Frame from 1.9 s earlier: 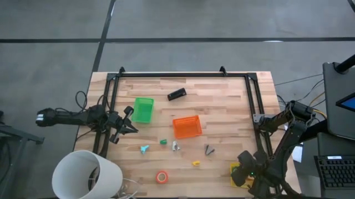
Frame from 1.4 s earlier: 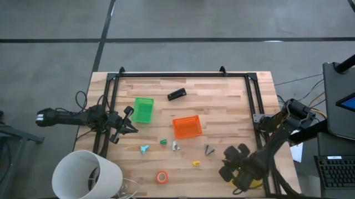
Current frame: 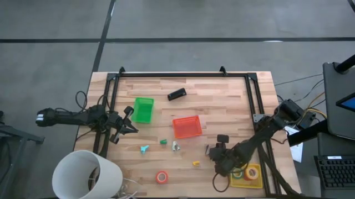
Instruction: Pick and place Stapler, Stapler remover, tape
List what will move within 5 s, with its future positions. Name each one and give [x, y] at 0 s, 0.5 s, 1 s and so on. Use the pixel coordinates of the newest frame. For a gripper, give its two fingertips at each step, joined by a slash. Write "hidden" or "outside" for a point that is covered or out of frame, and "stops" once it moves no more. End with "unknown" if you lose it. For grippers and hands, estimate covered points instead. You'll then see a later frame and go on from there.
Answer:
grey and white staple remover: [209, 150] [207, 151] [205, 151] [205, 151] [205, 151] [202, 145] [196, 136] [190, 128] [187, 125] hidden hidden
robot's right gripper: [213, 155]/[213, 149] [211, 157]/[211, 153] [209, 157]/[209, 155] [207, 157]/[208, 153] [206, 157]/[206, 156] [205, 155]/[205, 155] [196, 142]/[196, 142] [191, 127]/[191, 127] [187, 128]/[187, 128] [187, 128]/[187, 128] [185, 129]/[186, 127]

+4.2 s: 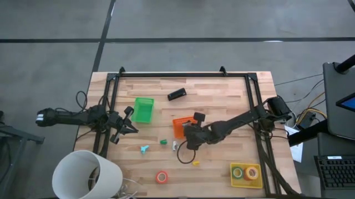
grey and white staple remover: [187, 125] hidden hidden [184, 133] hidden hidden [184, 133] stops
robot's right gripper: [187, 128]/[187, 128] [186, 128]/[186, 128] [181, 134]/[182, 131] [175, 151]/[177, 150] [179, 149]/[181, 148] [179, 147]/[181, 145] [178, 145]/[181, 144] [178, 148]/[180, 146] [178, 146]/[180, 145] [178, 145]/[179, 145] [176, 146]/[176, 146]

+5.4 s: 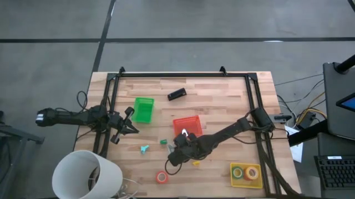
pale blue staple remover: [171, 148] [172, 147] [183, 135] [188, 130] [189, 129] [189, 129] [190, 130] hidden hidden [193, 130] [193, 130]
robot's right gripper: [175, 148]/[175, 148] [174, 147]/[174, 147] [187, 132]/[187, 132] [193, 127]/[193, 127] [195, 125]/[195, 125] [193, 126]/[193, 126] [192, 126]/[194, 125] [188, 126]/[191, 124] [188, 132]/[191, 129] [192, 134]/[193, 133] [193, 136]/[193, 136]

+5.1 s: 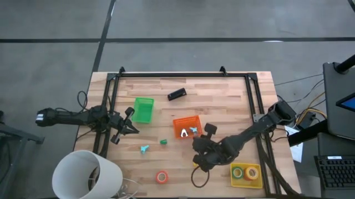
turquoise staple remover: [144, 149] [144, 149] [144, 149] [144, 149] [144, 149] [144, 149] [144, 149] [144, 149] [144, 150] [147, 146] [152, 140]
robot's left gripper: [138, 132]/[138, 133] [138, 129]/[137, 130] [138, 120]/[138, 120] [147, 128]/[147, 131] [146, 140]/[146, 145] [140, 140]/[141, 142] [142, 146]/[144, 148] [141, 148]/[143, 149] [143, 149]/[143, 150] [146, 148]/[146, 148] [151, 140]/[151, 140]
robot's right gripper: [194, 137]/[194, 137] [187, 144]/[187, 144] [190, 135]/[190, 135] [200, 128]/[200, 127] stops

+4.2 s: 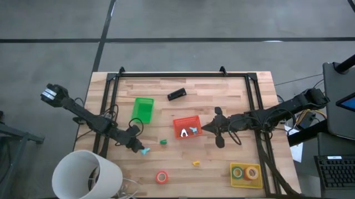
turquoise staple remover: [145, 150] [149, 144] [154, 137] [158, 131] [168, 130] [179, 129] [182, 128] stops
robot's left gripper: [145, 149]/[145, 150] [147, 146]/[147, 146] [153, 136]/[153, 136] [157, 130]/[157, 130] [175, 128]/[175, 128] [183, 127]/[183, 127] [184, 128]/[185, 130] [171, 152]/[170, 157] [159, 167]/[157, 172] [164, 173]/[163, 178] [165, 173]/[164, 175]

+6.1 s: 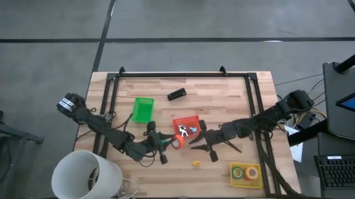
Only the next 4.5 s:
red tape roll: [177, 142] [179, 143] [181, 143] [182, 143] [192, 146] [207, 151] hidden hidden hidden hidden
robot's right gripper: [191, 148]/[189, 144] [186, 152]/[183, 144] [184, 153]/[181, 144] [183, 150]/[182, 146] [184, 149]/[184, 147] [207, 158]/[207, 157] [236, 174]/[236, 173] [240, 179]/[241, 177] [238, 178]/[240, 173] [240, 180]/[243, 171]

